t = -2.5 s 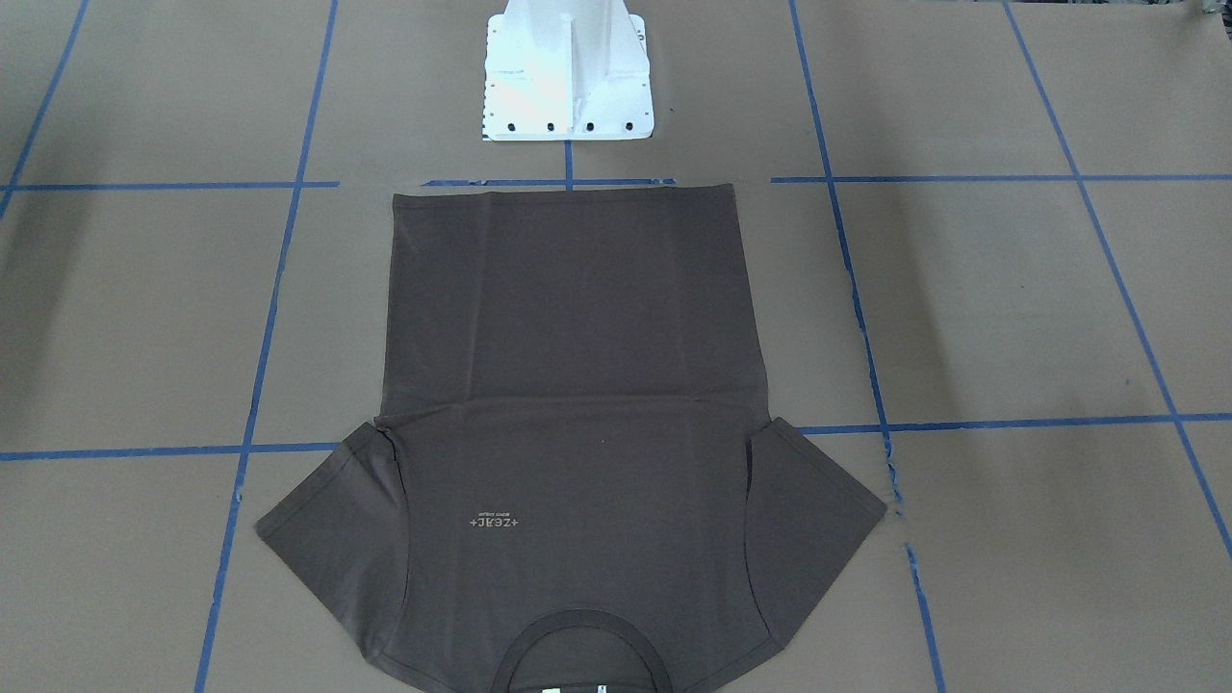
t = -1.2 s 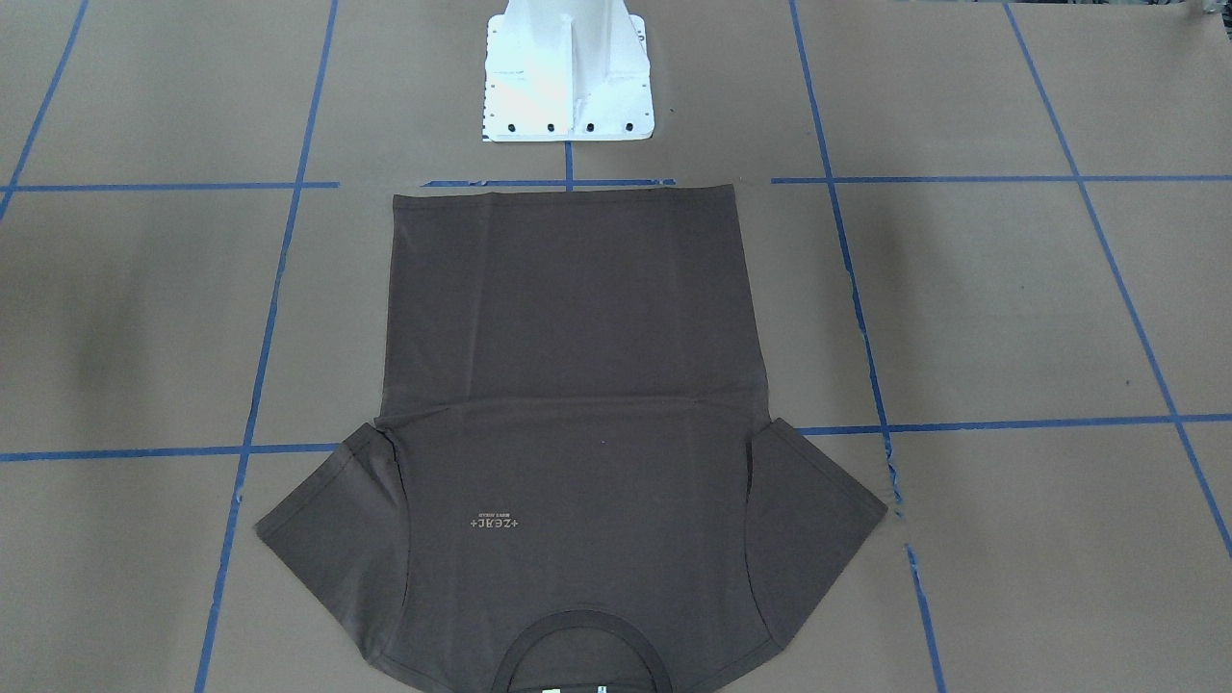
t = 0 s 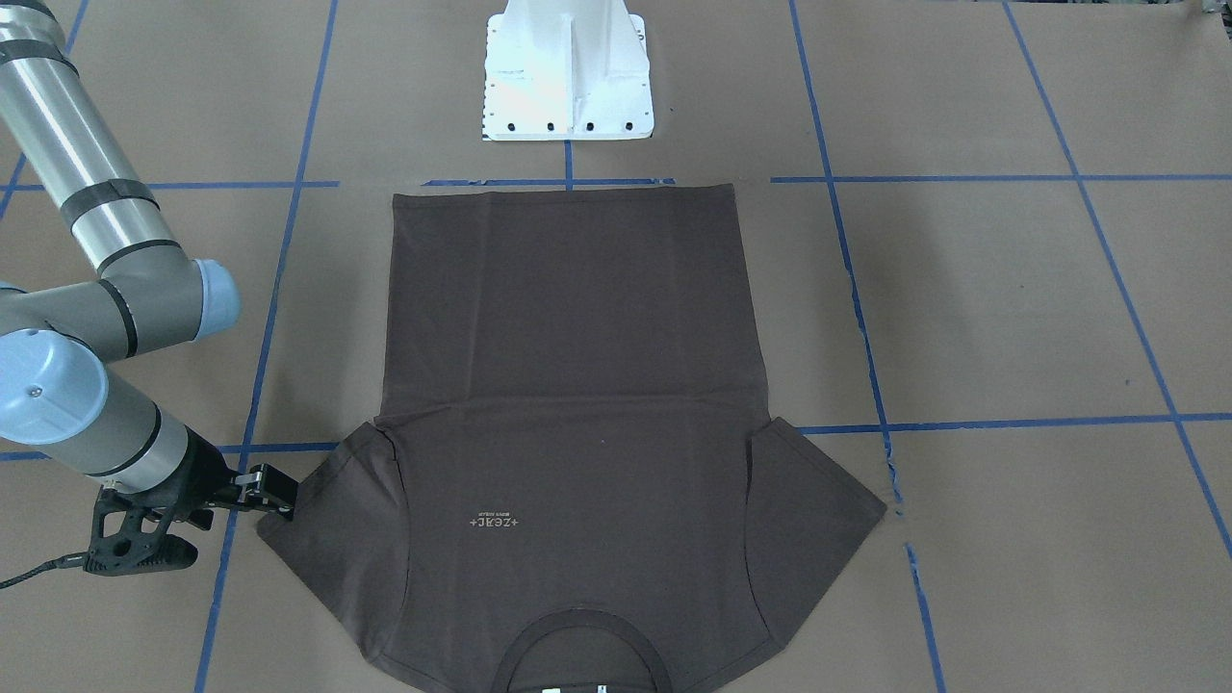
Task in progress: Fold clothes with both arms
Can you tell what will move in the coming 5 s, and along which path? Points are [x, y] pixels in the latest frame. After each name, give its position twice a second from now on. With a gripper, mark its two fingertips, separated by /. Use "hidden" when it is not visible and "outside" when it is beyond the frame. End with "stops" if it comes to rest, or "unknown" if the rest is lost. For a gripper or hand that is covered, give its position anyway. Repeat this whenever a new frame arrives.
robot's left gripper: outside outside outside outside outside outside outside outside [1219, 445]/[1136, 433] [964, 490]/[893, 492] [898, 508]/[834, 516]
robot's right gripper: [289, 515]/[214, 524] [308, 523]/[235, 531] [306, 528]/[238, 535] [302, 529]/[251, 533] [292, 532]/[283, 533] [331, 540]/[330, 541] [464, 528]/[463, 529] [514, 503]/[502, 506] [501, 490]/[436, 498] [381, 438]/[300, 438] [355, 426]/[274, 428]

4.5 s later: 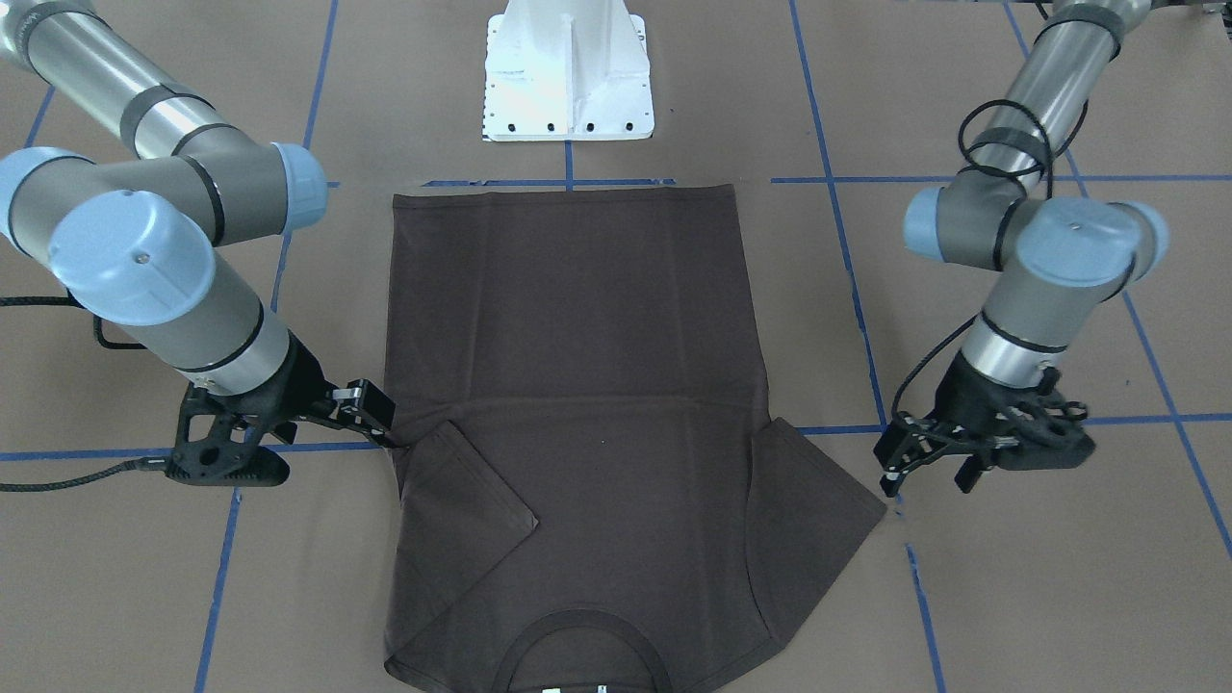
robot's left gripper: [959, 492]/[889, 494] [897, 508]/[833, 515] [893, 503]/[831, 510] [884, 507]/[835, 513] [870, 511]/[839, 515] [844, 512]/[840, 513] [776, 511]/[774, 512] [645, 497]/[643, 497] [659, 471]/[610, 478] [733, 368]/[665, 360] [806, 297]/[740, 281]
robot's right gripper: [378, 437]/[297, 437] [355, 426]/[274, 428] [359, 427]/[278, 428] [361, 427]/[280, 428] [363, 428]/[283, 428] [361, 428]/[281, 428] [357, 429]/[277, 429] [352, 430]/[272, 430] [357, 426]/[278, 425] [398, 332]/[328, 335] [418, 235]/[356, 240]

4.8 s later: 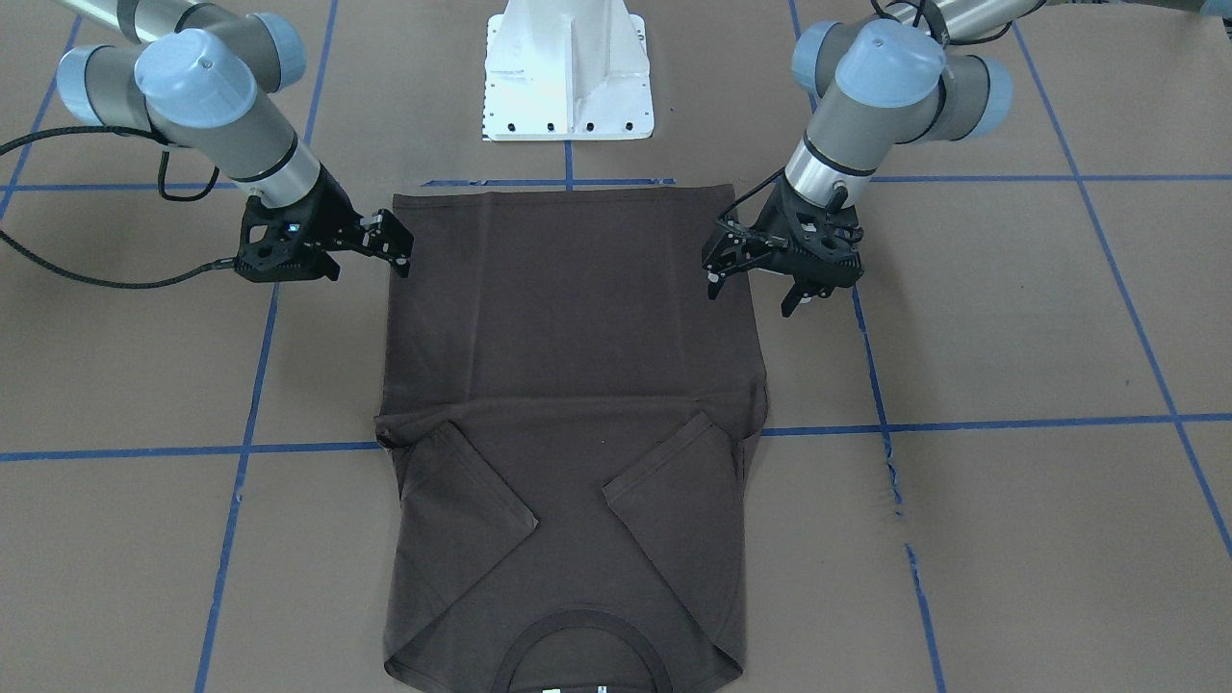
robot's left gripper: [780, 315]/[713, 298] [824, 283]/[760, 271] [815, 273]/[752, 266] [813, 272]/[751, 265] [813, 270]/[751, 262] [814, 269]/[752, 262] [812, 269]/[750, 262] [783, 250]/[728, 250] [753, 200]/[704, 209] [746, 183]/[699, 197] [744, 183]/[699, 198]
robot's right gripper: [406, 271]/[342, 275] [428, 211]/[369, 215] [416, 203]/[357, 207] [422, 196]/[365, 200] [427, 195]/[372, 199] [414, 200]/[389, 201] [402, 200]/[401, 200] [403, 190]/[402, 190] [411, 183]/[410, 183] stops

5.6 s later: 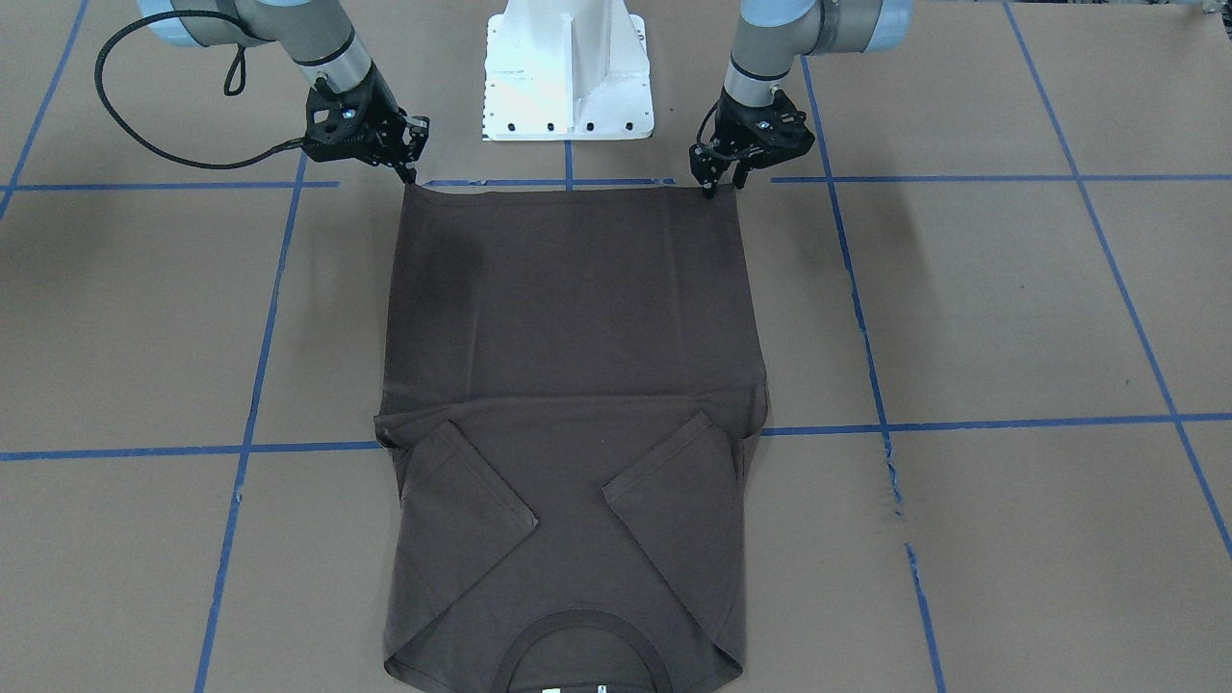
dark brown T-shirt: [570, 445] [563, 408] [557, 372] [551, 335] [552, 338] [554, 370] [555, 405] [556, 436] [554, 442] stops
robot's left gripper: [738, 188]/[703, 199] [719, 194]/[718, 194] [716, 172]/[715, 172] [705, 80]/[704, 80] [712, 86]/[711, 87] [739, 191]/[738, 191] [792, 364]/[791, 364] [780, 450]/[779, 451] [773, 487]/[772, 487] [778, 495]/[777, 495] [769, 500]/[768, 500]
robot's right gripper: [413, 181]/[412, 181] [412, 180]/[411, 180] [391, 153]/[390, 153] [379, 84]/[378, 85] [380, 132]/[379, 132] [332, 255]/[331, 255] [335, 416]/[334, 416] [346, 489]/[344, 488] [354, 517]/[353, 516] [338, 534]/[336, 534] [352, 538]/[350, 538]

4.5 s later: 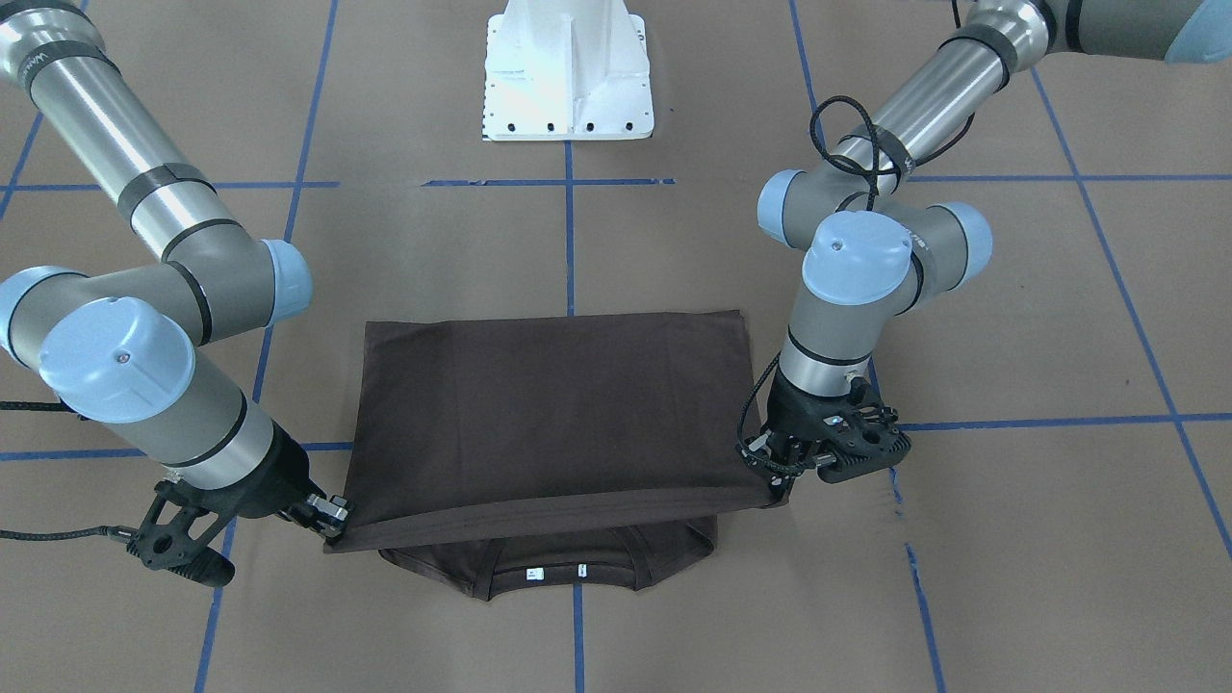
dark brown T-shirt: [552, 449] [556, 450] [558, 450] [558, 450] [558, 450] [558, 450] [546, 433] [496, 364] [446, 296] [435, 281] [435, 281]
robot's left gripper: [778, 495]/[777, 496] [768, 500]/[767, 500] [780, 496]/[745, 506] [793, 485]/[724, 505] [791, 483]/[722, 503] [792, 483]/[724, 503] [793, 483]/[725, 503] [787, 480]/[719, 500] [765, 461]/[698, 480] [698, 345]/[641, 364] [640, 241]/[596, 265]
robot's right gripper: [338, 534]/[337, 534] [352, 538]/[351, 538] [369, 536]/[339, 527] [390, 425]/[325, 416] [407, 350]/[347, 346] [403, 337]/[354, 334] [382, 331]/[380, 331] [342, 219]/[340, 219] [360, 107]/[351, 107] [388, 135]/[336, 137] [371, 185]/[316, 187]

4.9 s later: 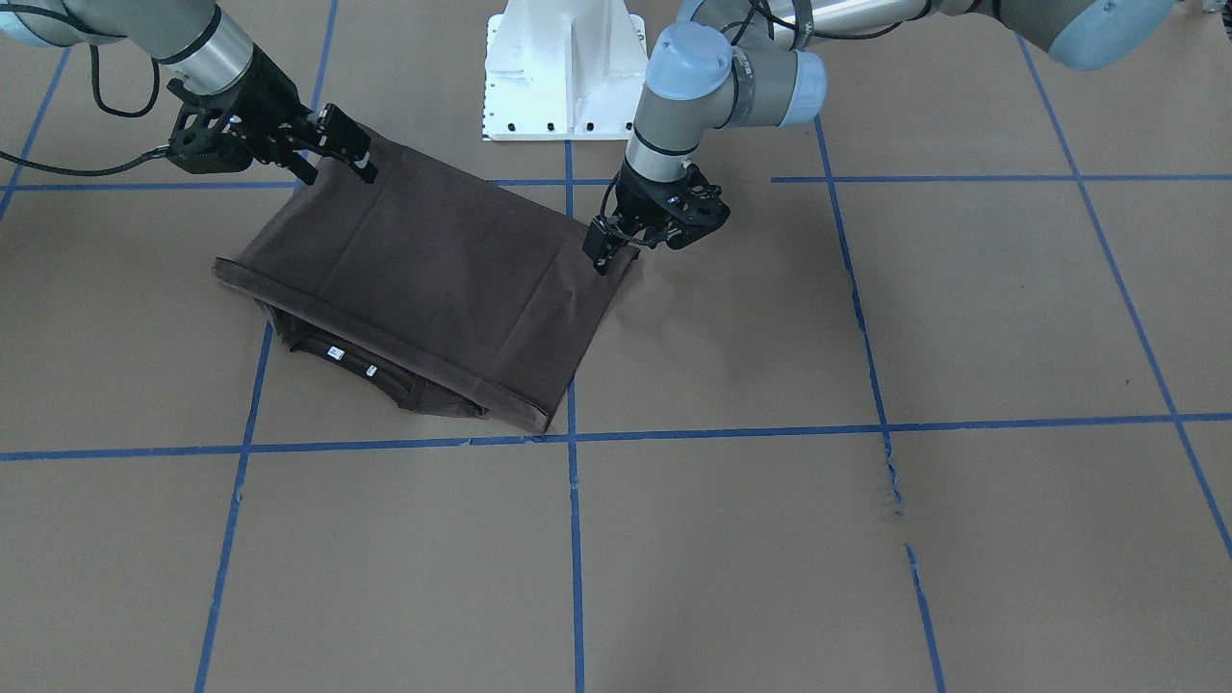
dark brown T-shirt: [435, 281] [435, 281] [444, 287] [458, 296] [502, 341] [547, 387] [569, 410] stops
robot's left gripper: [644, 248]/[599, 272] [632, 232]/[594, 254] [617, 252]/[612, 255] [643, 285]/[642, 285] [705, 373]/[705, 373] [703, 504]/[702, 504] [708, 567]/[703, 568] [757, 583]/[700, 591] [789, 485]/[710, 491] [763, 382]/[684, 380] [759, 372]/[681, 370]
robot's right gripper: [373, 181]/[317, 183] [370, 194]/[315, 196] [368, 201]/[313, 202] [367, 209]/[312, 209] [363, 219]/[308, 218] [363, 227]/[308, 224] [371, 230]/[316, 228] [381, 246]/[322, 246] [452, 266]/[383, 264] [507, 261]/[442, 260] [499, 253]/[437, 251]

